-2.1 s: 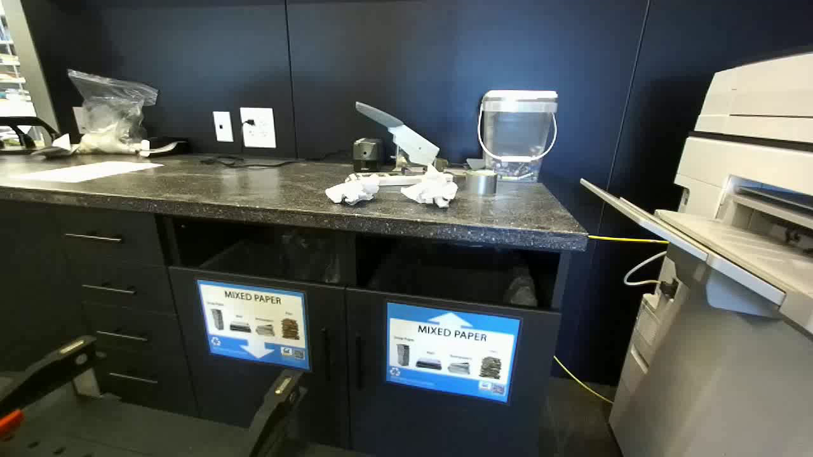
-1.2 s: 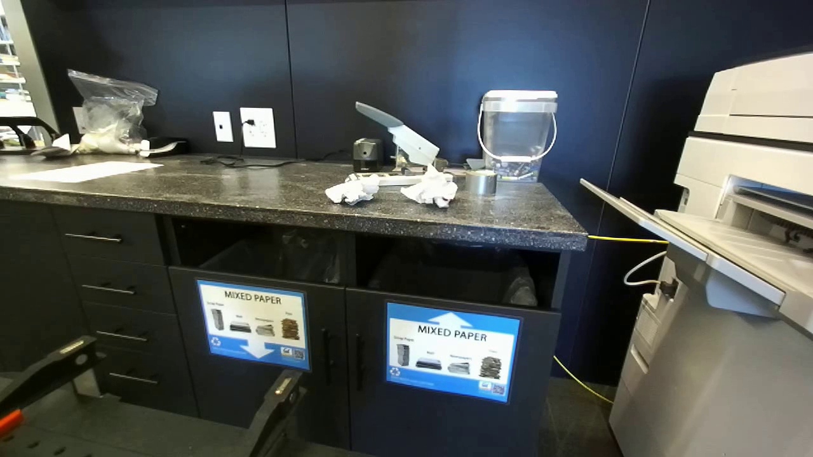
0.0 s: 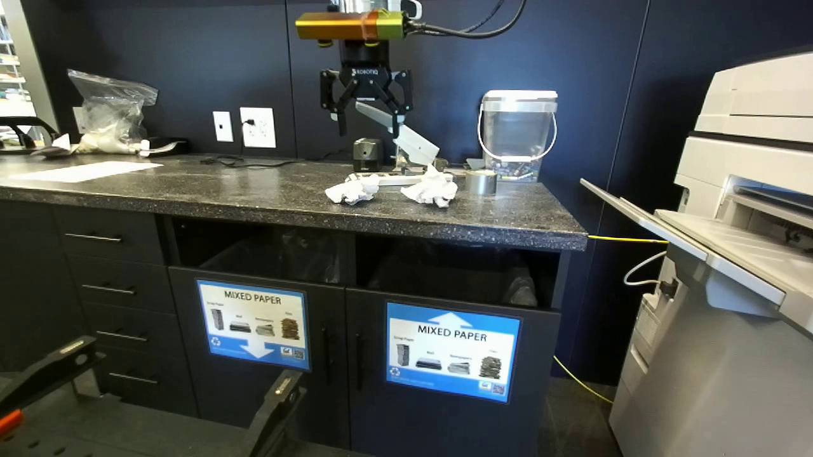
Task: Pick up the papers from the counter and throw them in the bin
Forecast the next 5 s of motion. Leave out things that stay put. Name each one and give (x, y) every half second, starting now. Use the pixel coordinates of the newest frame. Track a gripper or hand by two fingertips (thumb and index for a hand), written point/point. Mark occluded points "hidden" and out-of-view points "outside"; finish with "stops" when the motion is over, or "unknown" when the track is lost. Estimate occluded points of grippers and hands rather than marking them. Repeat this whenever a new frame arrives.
gripper: (397, 136)/(348, 136) (436, 148)/(393, 152) (463, 173)/(423, 176) (464, 190)/(424, 189) (460, 191)/(420, 188) (460, 203)/(421, 199) (459, 203)/(420, 198) (459, 203)/(421, 198) (450, 206)/(426, 202) (441, 206)/(435, 205) (439, 207)/(432, 206)

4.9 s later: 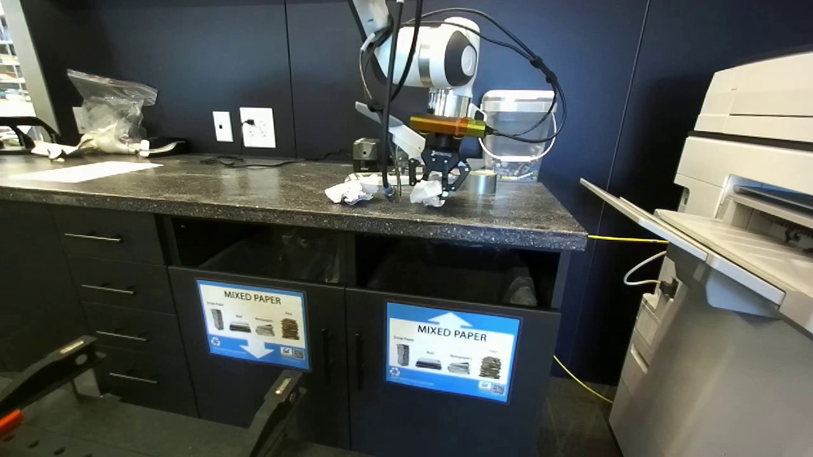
crumpled white paper: (428, 192) (419, 194) (412, 201) (386, 225) (358, 274) (363, 294) hidden hidden hidden hidden hidden
gripper: (440, 207)/(432, 206) (431, 212)/(423, 211) (426, 217)/(418, 216) (400, 241)/(390, 240) (377, 283)/(368, 281) (382, 291)/(373, 289) (401, 291)/(394, 290) (410, 280)/(402, 279) (417, 276)/(410, 275) (421, 277)/(414, 276) (425, 281)/(411, 277)

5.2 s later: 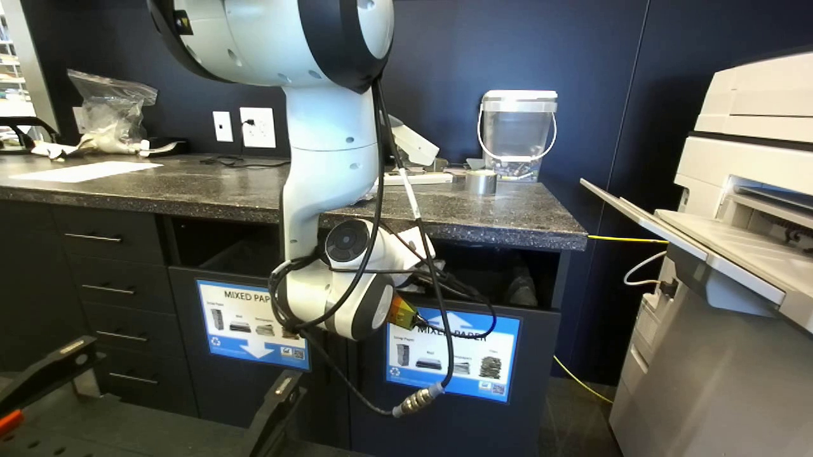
gripper: (428, 283)/(407, 276) (431, 284)/(399, 274) (428, 286)/(396, 276) (425, 290)/(391, 282) (412, 283)/(378, 276) (413, 274)/(380, 266) (411, 286)/(378, 277) (417, 271)/(383, 263) (434, 265)/(395, 259) (407, 258)/(362, 252) (351, 210)/(303, 204)

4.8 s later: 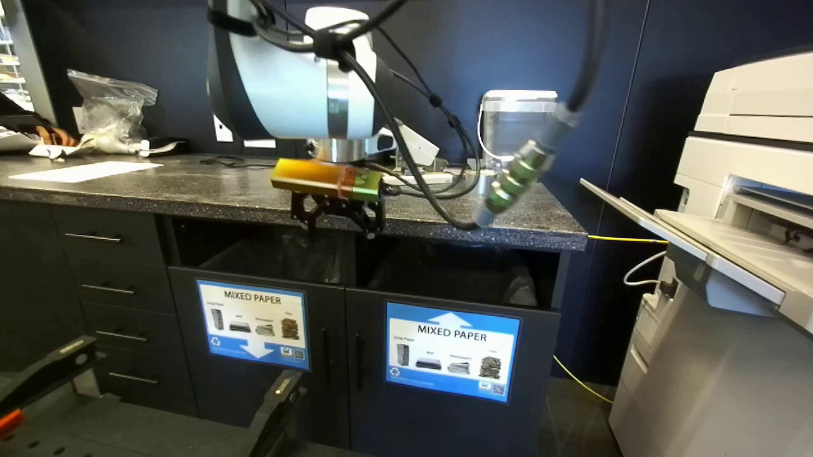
gripper: (365, 248)/(317, 242) (331, 153)/(285, 147) (338, 111)/(295, 111) (361, 137)/(320, 142) (373, 164)/(335, 163) (386, 172)/(351, 170) (384, 174)/(348, 172) (379, 182)/(345, 176) (380, 191)/(346, 184) (380, 197)/(347, 190) (380, 202)/(347, 195)

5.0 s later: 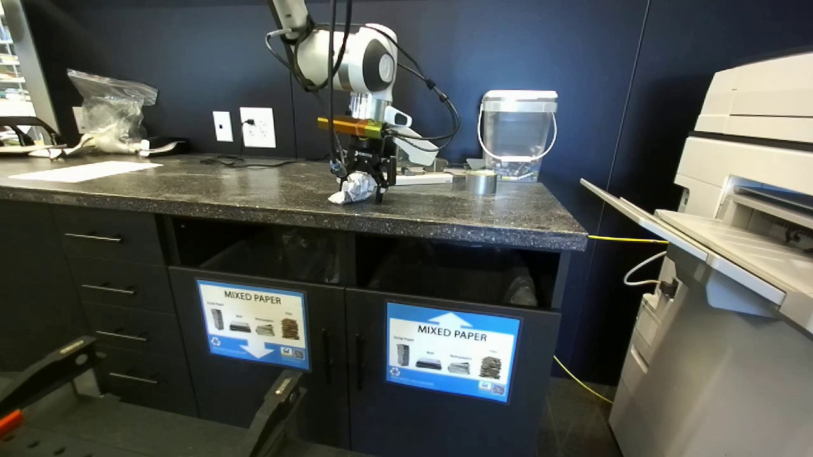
crumpled white paper: (354, 189) (356, 189) (357, 189) (358, 189) (358, 188) (361, 190) (368, 194) (366, 219) (360, 255) (372, 281) hidden
gripper: (380, 202)/(347, 195) (380, 202)/(347, 195) (377, 203)/(355, 198) (367, 201)/(363, 200) (367, 201)/(364, 200) (369, 205)/(365, 204) (376, 208)/(372, 208) (377, 231)/(373, 230) (368, 264)/(363, 264) (381, 286)/(377, 285) (397, 292)/(393, 292)

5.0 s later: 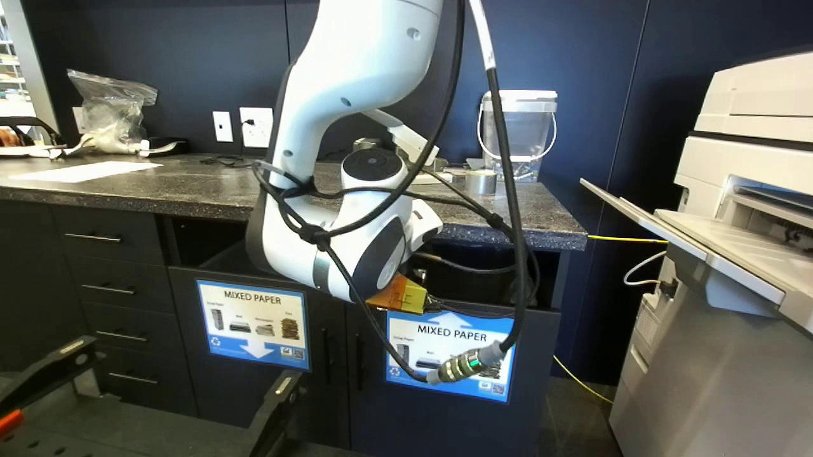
human hand: (4, 143)/(17, 145) (4, 143)/(17, 145) (4, 143)/(17, 145) (4, 143)/(17, 145) (4, 143)/(17, 145) (4, 143)/(17, 145) (4, 143)/(17, 145) (4, 145)/(17, 145) (15, 147)/(29, 147) (43, 148)/(57, 150) (46, 149)/(60, 150)
gripper: (397, 292)/(393, 292) (407, 280)/(404, 279) (418, 277)/(415, 275) (416, 277)/(413, 276) (411, 269)/(409, 268) (418, 272)/(403, 263) (427, 276)/(397, 262) (429, 275)/(396, 266) (436, 267)/(401, 261) (423, 268)/(386, 264) (416, 253)/(374, 252)

